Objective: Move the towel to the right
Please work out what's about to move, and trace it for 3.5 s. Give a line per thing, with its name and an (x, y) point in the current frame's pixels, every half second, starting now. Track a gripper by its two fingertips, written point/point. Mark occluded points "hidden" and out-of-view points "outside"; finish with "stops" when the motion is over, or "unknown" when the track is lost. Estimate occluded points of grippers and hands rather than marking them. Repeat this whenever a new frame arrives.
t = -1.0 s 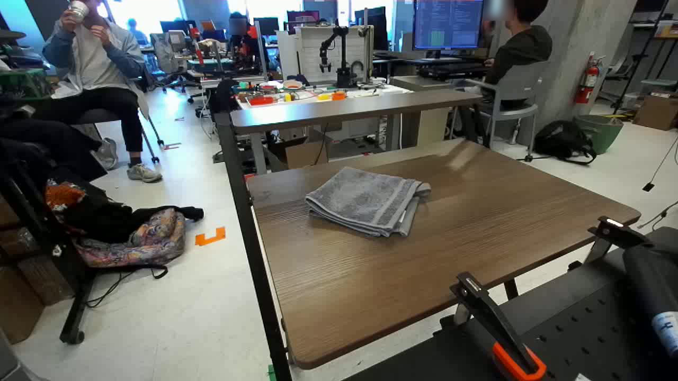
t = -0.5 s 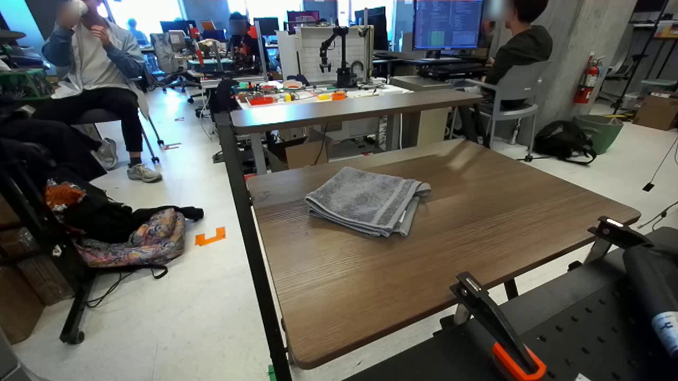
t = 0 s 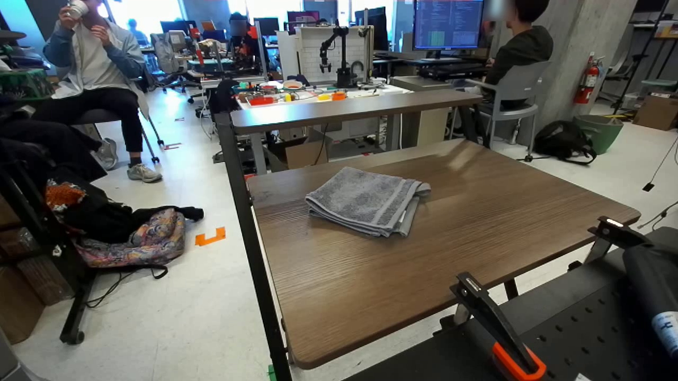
gray folded towel: (367, 200) (367, 200) (367, 200) (367, 200) (367, 200) (371, 199) (376, 198) (426, 187)
gripper: outside (525, 96)/(473, 105) (458, 144)/(409, 157) (415, 175)/(368, 187) (395, 178)/(349, 185) (391, 188)/(346, 194) (399, 191)/(355, 197) (441, 182)/(399, 189)

